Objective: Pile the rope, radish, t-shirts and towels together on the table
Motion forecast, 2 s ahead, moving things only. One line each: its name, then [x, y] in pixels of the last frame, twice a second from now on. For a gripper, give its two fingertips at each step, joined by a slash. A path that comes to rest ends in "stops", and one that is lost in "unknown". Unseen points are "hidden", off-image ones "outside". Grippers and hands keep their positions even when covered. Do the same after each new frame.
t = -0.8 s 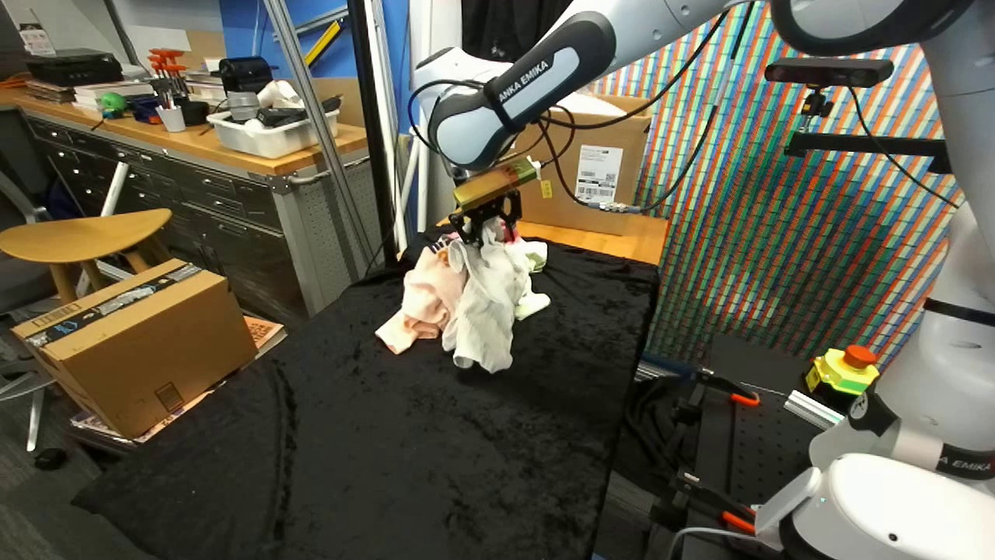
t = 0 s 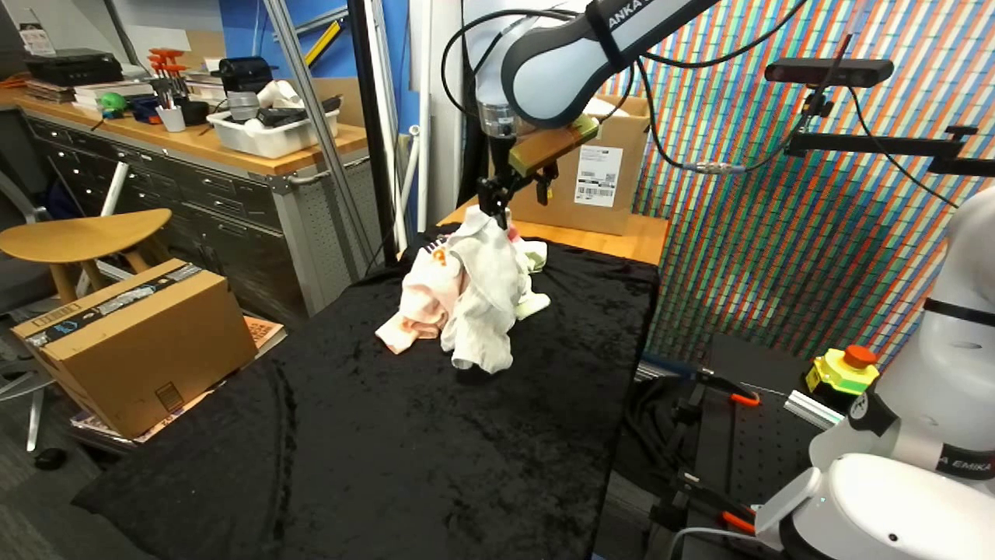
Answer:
gripper: [541, 202]/[505, 226] [574, 206]/[548, 237] [622, 170]/[600, 204] [643, 146]/[622, 179] [651, 149]/[630, 179]

